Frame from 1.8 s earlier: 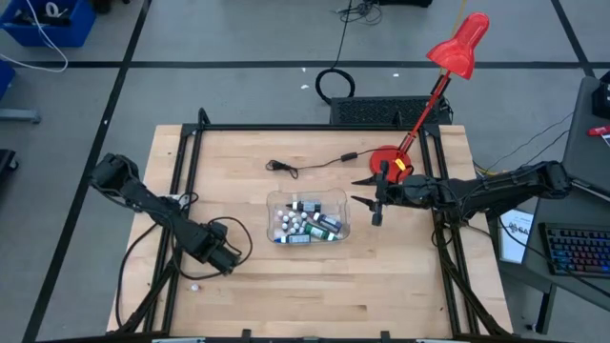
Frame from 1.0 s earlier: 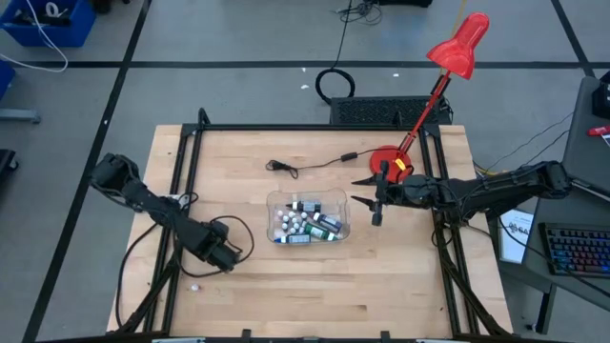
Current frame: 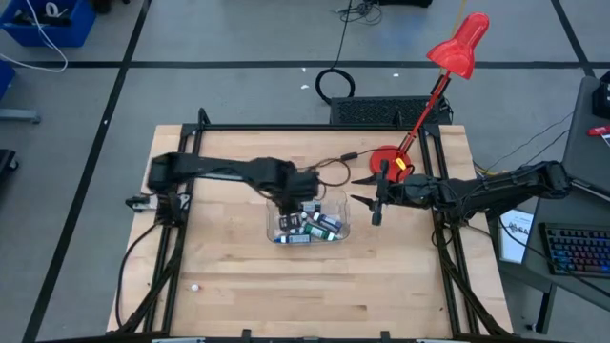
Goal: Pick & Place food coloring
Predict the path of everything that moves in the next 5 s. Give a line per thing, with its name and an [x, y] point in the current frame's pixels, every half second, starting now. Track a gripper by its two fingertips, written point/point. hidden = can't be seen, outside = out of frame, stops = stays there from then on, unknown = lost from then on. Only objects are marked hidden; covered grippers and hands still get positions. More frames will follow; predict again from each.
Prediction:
robot's left gripper: [293, 204]/[293, 208] [292, 212]/[293, 215] [294, 210]/[294, 214] [294, 213]/[294, 216] [293, 210]/[295, 220] [294, 198]/[297, 213] [244, 226]/[250, 241] [196, 264]/[212, 271] [189, 273]/[204, 280] [184, 283]/[199, 289] [186, 289]/[199, 296]

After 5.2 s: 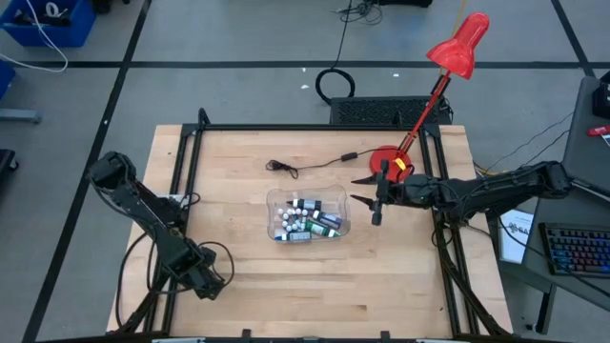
small red food coloring bottle: hidden hidden hidden hidden [200, 297] [203, 308] hidden hidden hidden [207, 339] [208, 338]
robot's left gripper: [189, 288]/[200, 294] [190, 288]/[199, 294] [193, 288]/[199, 292] [196, 286]/[198, 288] [198, 284]/[200, 286] [216, 296]/[219, 303] [194, 319]/[199, 329] [195, 322]/[198, 334] [197, 319]/[200, 331] [198, 315]/[198, 323] [222, 322]/[222, 323]

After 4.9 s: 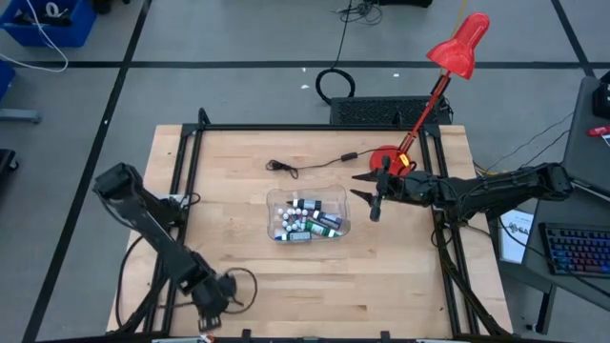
small red food coloring bottle: [208, 338] hidden hidden hidden hidden [217, 139] [202, 166] hidden hidden [202, 166] [202, 166]
robot's left gripper: [211, 312]/[211, 312] outside outside [208, 341]/[208, 341] [211, 339]/[211, 339] [201, 270]/[201, 270] [213, 264]/[213, 264] [197, 204]/[207, 210] [211, 171]/[224, 177] [201, 165]/[213, 170] [202, 159]/[214, 163]

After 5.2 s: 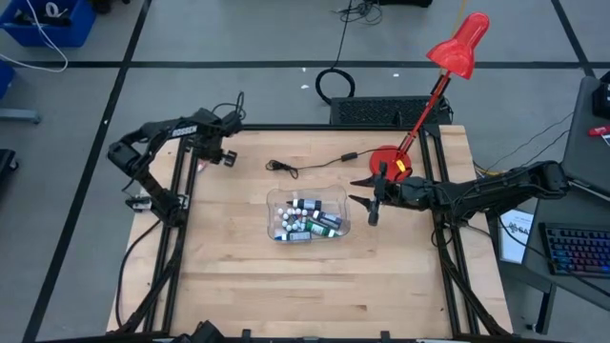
robot's left gripper: [205, 161]/[210, 162] [194, 165]/[194, 165] [199, 170]/[199, 170] [211, 166]/[211, 166] [203, 148]/[203, 148] [196, 159]/[196, 159] [205, 165]/[205, 165] [216, 156]/[216, 156] [207, 147]/[217, 150] [203, 149]/[216, 153] [207, 151]/[208, 151]
robot's right gripper: [347, 193]/[350, 182] [347, 198]/[349, 187] [347, 204]/[349, 192] [347, 206]/[349, 194] stops

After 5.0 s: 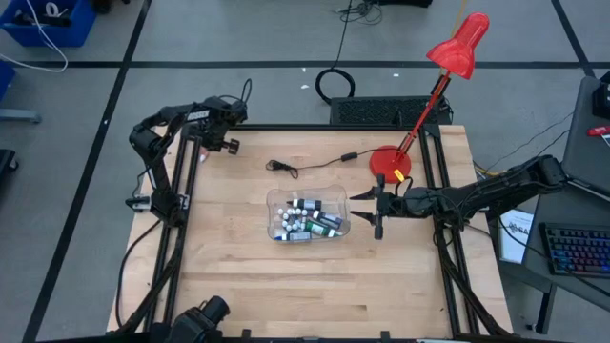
robot's left gripper: [207, 151]/[208, 151] [200, 151]/[200, 151] [197, 158]/[197, 158] [210, 157]/[210, 157] [216, 142]/[219, 144] [202, 147]/[214, 154] [203, 154]/[213, 160] [204, 155]/[215, 159] [208, 152]/[219, 156] [215, 153]/[226, 157] [214, 140]/[225, 142]

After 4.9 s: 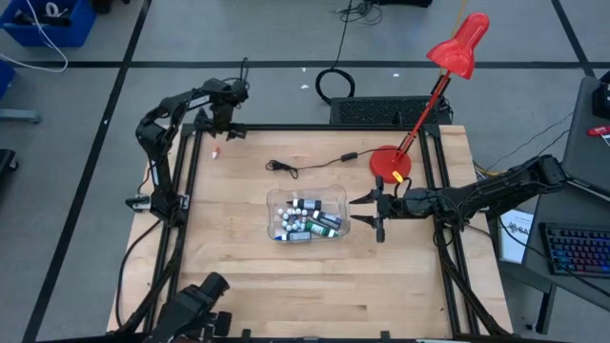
small red food coloring bottle: [215, 152] [203, 157] [204, 159] [206, 159] [201, 156] [201, 154] [201, 155] [201, 154] [206, 151] [215, 147] [214, 150]
robot's left gripper: [215, 139]/[226, 142] [212, 156]/[223, 159] [211, 147]/[223, 150] [203, 152]/[215, 156] [193, 154]/[203, 160] [192, 152]/[202, 157] [198, 153]/[198, 153] [197, 156]/[197, 156] [204, 158]/[204, 158] [197, 142]/[197, 142] [196, 145]/[196, 145]
robot's right gripper: [348, 214]/[349, 203] [348, 214]/[349, 203] [348, 214]/[349, 203] [348, 214]/[349, 202] [349, 219]/[348, 208] [350, 223]/[349, 211] [350, 223]/[348, 211] [351, 228]/[349, 216] [353, 235]/[351, 223] [354, 237]/[351, 225] [355, 240]/[352, 228]

